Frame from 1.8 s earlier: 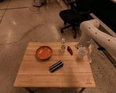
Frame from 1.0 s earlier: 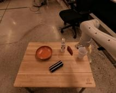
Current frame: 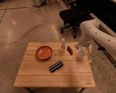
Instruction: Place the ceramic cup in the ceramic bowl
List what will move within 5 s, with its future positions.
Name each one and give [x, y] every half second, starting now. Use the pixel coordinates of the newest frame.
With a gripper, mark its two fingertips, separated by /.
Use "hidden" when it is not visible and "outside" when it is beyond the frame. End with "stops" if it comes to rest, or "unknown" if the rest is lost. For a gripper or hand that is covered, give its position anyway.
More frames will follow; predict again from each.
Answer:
white cup: [82, 53] [82, 53] [82, 53] [82, 53] [82, 53] [82, 53] [83, 53] [84, 53] [82, 52] [78, 51] [75, 50]
robot's right gripper: [87, 53]/[74, 48] [87, 53]/[74, 48] [88, 51]/[76, 46] [92, 52]/[81, 45] [94, 55]/[82, 48] [93, 56]/[82, 50] [92, 57]/[82, 52] [89, 57]/[83, 54] [86, 55]/[85, 54] [84, 52]/[83, 52] [77, 51]/[77, 51]

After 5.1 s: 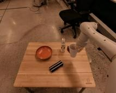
white cup: [73, 50] [65, 51] [60, 50] [56, 50] [52, 50] [49, 49] [48, 50] [46, 51] [46, 51] stops
robot's right gripper: [76, 52]/[75, 51] [68, 52]/[68, 52] [62, 50]/[62, 50] [58, 48]/[57, 48] [54, 50]/[54, 50] [53, 50]/[52, 50] [51, 50]/[50, 50] [51, 51]/[47, 51] [53, 51]/[44, 52] [53, 51]/[42, 52] [53, 48]/[42, 48]

